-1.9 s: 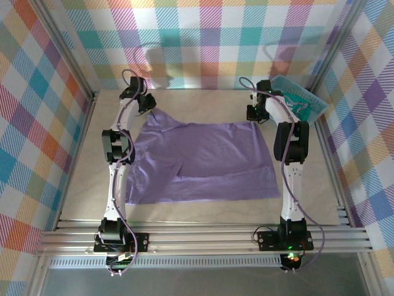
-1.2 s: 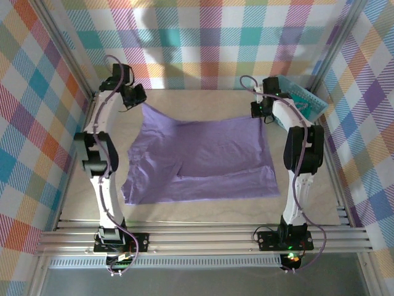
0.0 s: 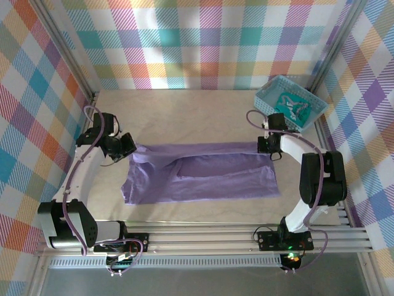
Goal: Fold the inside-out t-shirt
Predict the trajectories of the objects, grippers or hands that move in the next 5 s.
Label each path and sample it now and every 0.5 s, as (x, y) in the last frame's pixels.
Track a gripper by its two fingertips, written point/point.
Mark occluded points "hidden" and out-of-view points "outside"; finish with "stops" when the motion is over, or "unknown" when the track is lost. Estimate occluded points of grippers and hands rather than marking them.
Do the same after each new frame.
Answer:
robot's left gripper: (133, 149)/(133, 149) (133, 159)/(133, 159) (136, 166)/(136, 166) (138, 168)/(138, 168) (139, 168)/(139, 168) (139, 167)/(139, 167) (139, 168)/(139, 168) (135, 173)/(138, 171) (135, 164)/(144, 157) (148, 149)/(157, 143) (128, 156)/(144, 145)
robot's right gripper: (264, 147)/(264, 147) (265, 155)/(267, 155) (223, 153)/(232, 151) (169, 184)/(175, 177) (156, 184)/(160, 174) (159, 178)/(160, 176) (159, 176)/(159, 176) (167, 186)/(167, 185) (168, 185)/(171, 178) (171, 177)/(175, 174) (174, 172)/(180, 168)

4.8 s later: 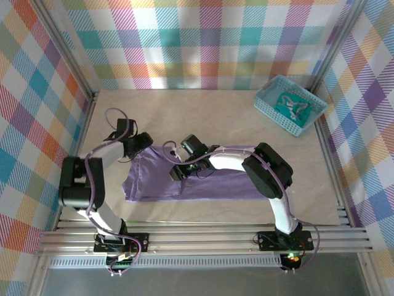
purple t-shirt: (201, 173) (201, 173) (203, 173) (206, 173) (195, 172) (151, 158) (161, 161) (173, 164) (173, 164) (174, 164) (178, 165)
robot's left gripper: (136, 150)/(148, 141) (127, 173)/(145, 163) (135, 172)/(151, 165) (154, 170)/(157, 169) (138, 164)/(138, 164) (106, 129)/(106, 129) (140, 138)/(140, 138) (184, 157)/(200, 156) (145, 172)/(161, 164) (158, 166)/(165, 163) (187, 176)/(191, 176)
robot's right gripper: (172, 176)/(177, 172) (178, 172)/(186, 166) (181, 174)/(189, 169) (181, 175)/(189, 170) (189, 166)/(197, 161) (204, 155)/(214, 153) (206, 157)/(216, 155) (224, 156)/(234, 156) (176, 159)/(188, 154) (179, 154)/(182, 152) (203, 148)/(210, 149)

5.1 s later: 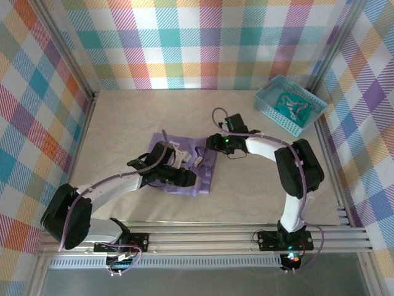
purple t-shirt: (179, 165) (179, 166) (179, 166) (179, 166) (179, 165) (182, 163) (183, 163) (184, 163) (189, 168) (192, 175) (191, 175)
robot's left gripper: (190, 180)/(196, 181) (185, 174)/(196, 175) (194, 186)/(205, 191) (200, 190)/(203, 192) (202, 189)/(202, 189) (208, 181)/(208, 181) (215, 176)/(224, 181) (162, 150)/(175, 146) (179, 187)/(191, 186) (163, 138)/(179, 134) (171, 143)/(185, 141)
robot's right gripper: (206, 146)/(214, 148) (206, 147)/(216, 150) (206, 147)/(211, 148) (207, 145)/(208, 145) (207, 145)/(207, 145) (205, 137)/(205, 137) (215, 135)/(221, 136) (199, 175)/(207, 175) (203, 143)/(211, 144) (216, 143)/(231, 144) (206, 149)/(218, 151)

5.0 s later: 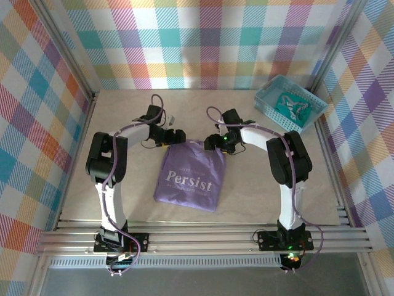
purple t-shirt: (191, 175) (190, 175) (196, 147) (200, 157) (202, 162) (201, 162) (201, 163) (189, 155) (158, 134) (138, 122) (131, 121)
robot's left gripper: (171, 144)/(185, 141) (178, 144)/(179, 144) (175, 118)/(175, 118) (172, 111)/(173, 111) (179, 154)/(180, 154) (170, 160)/(173, 160) (161, 169)/(178, 163) (174, 170)/(179, 168) (153, 128)/(153, 128) (104, 111)/(105, 111) (96, 115)/(116, 117)
robot's right gripper: (206, 149)/(218, 151) (209, 149)/(210, 149) (212, 117)/(212, 117) (217, 105)/(217, 105) (220, 149)/(220, 149) (212, 145)/(215, 146) (218, 142)/(227, 141) (217, 146)/(226, 146) (218, 146)/(228, 145) (219, 150)/(228, 149) (226, 146)/(242, 143)

